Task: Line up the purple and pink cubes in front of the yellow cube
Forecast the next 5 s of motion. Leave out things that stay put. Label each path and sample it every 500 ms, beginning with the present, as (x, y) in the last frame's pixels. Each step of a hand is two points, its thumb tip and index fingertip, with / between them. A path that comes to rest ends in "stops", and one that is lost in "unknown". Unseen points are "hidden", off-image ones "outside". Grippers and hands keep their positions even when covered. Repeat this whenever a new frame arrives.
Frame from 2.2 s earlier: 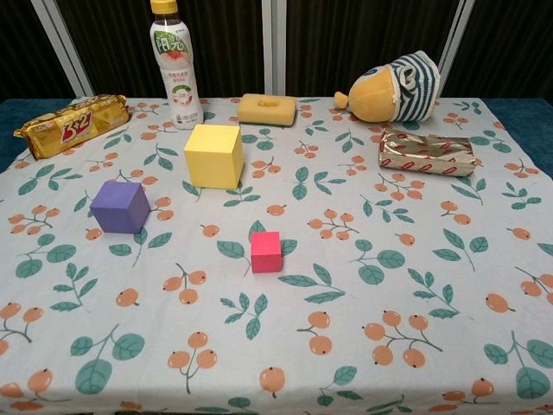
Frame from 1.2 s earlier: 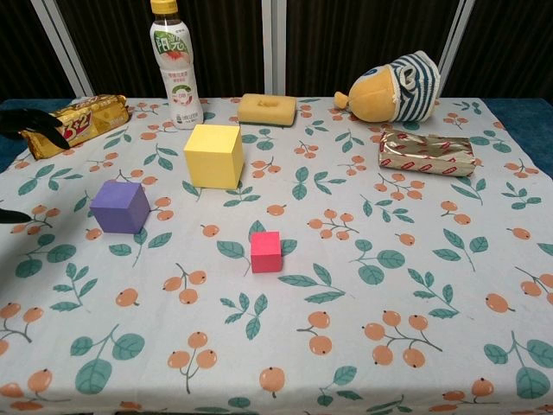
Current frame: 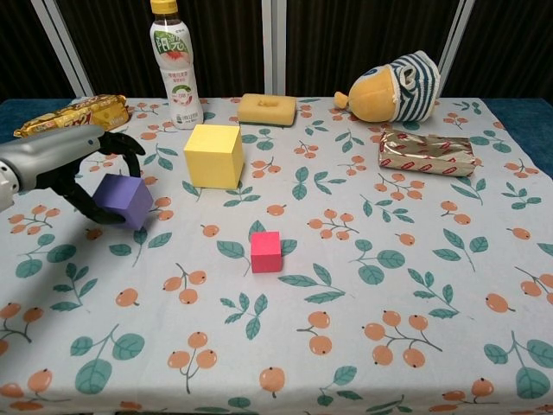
purple cube: (123, 201) (177, 206) (195, 204) (192, 198) (194, 195) (202, 196) (199, 202) stops
five-fingered robot hand: (122, 220)/(137, 176) (173, 228)/(195, 183) (192, 226)/(208, 185) (195, 218)/(199, 175) (198, 215)/(198, 169) (206, 216)/(207, 168) (198, 208)/(211, 150) (186, 193)/(220, 96) (203, 216)/(253, 121) (207, 221)/(262, 137) (198, 220)/(252, 137)

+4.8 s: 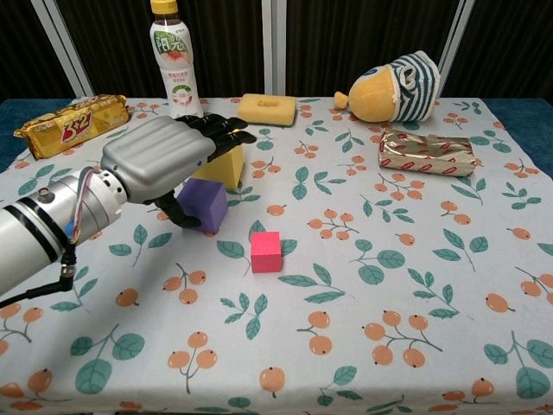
purple cube: (201, 206) (206, 201) (208, 199) (209, 193) (209, 185) (208, 183) (207, 183) hidden hidden hidden (207, 183)
pink cube: (266, 252) (266, 252) (266, 252) (266, 252) (266, 252) (266, 252) (266, 252) (266, 252) (266, 252) (261, 252) (223, 222)
five-fingered robot hand: (199, 223)/(254, 140) (197, 214)/(249, 132) (206, 216)/(254, 134) (212, 210)/(257, 128) (212, 202)/(255, 121) (210, 203)/(255, 121) (206, 248)/(266, 189) (238, 262)/(246, 231) (231, 263)/(237, 234) (243, 262)/(243, 235) (212, 234)/(200, 209)

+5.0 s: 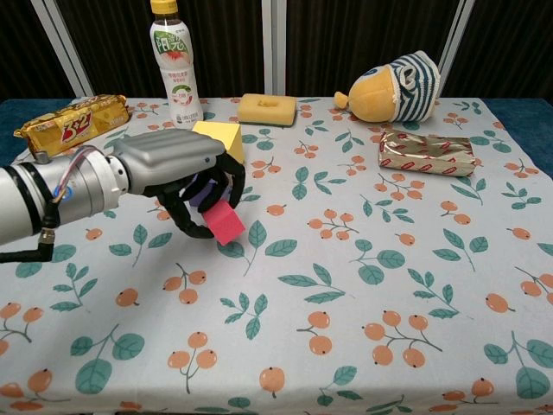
pink cube: (223, 222) (193, 212) (195, 218) stops
five-fingered robot hand: (212, 234)/(200, 209) (183, 226)/(170, 202) (180, 228)/(167, 205) (187, 221)/(180, 190) (216, 232)/(214, 199) (228, 229)/(224, 198) (225, 215)/(221, 185) (220, 211)/(216, 183) (217, 219)/(214, 190) (215, 213)/(212, 184) (214, 211)/(210, 180)

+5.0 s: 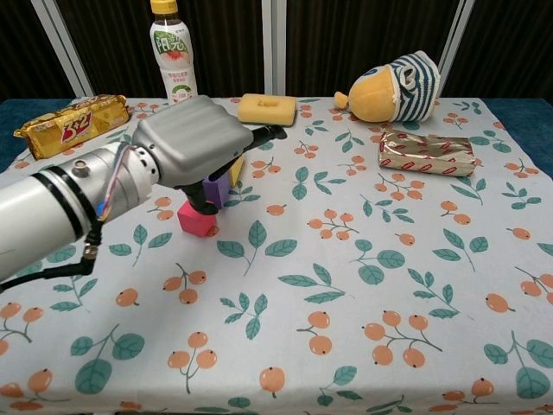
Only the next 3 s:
pink cube: (197, 217) (198, 216) (198, 216) (199, 212) (198, 207) stops
five-fingered robot hand: (216, 211)/(212, 179) (195, 219)/(189, 188) (199, 229)/(193, 199) (208, 223)/(202, 193) (205, 218)/(200, 188) (206, 214)/(200, 184) (162, 184)/(153, 149)

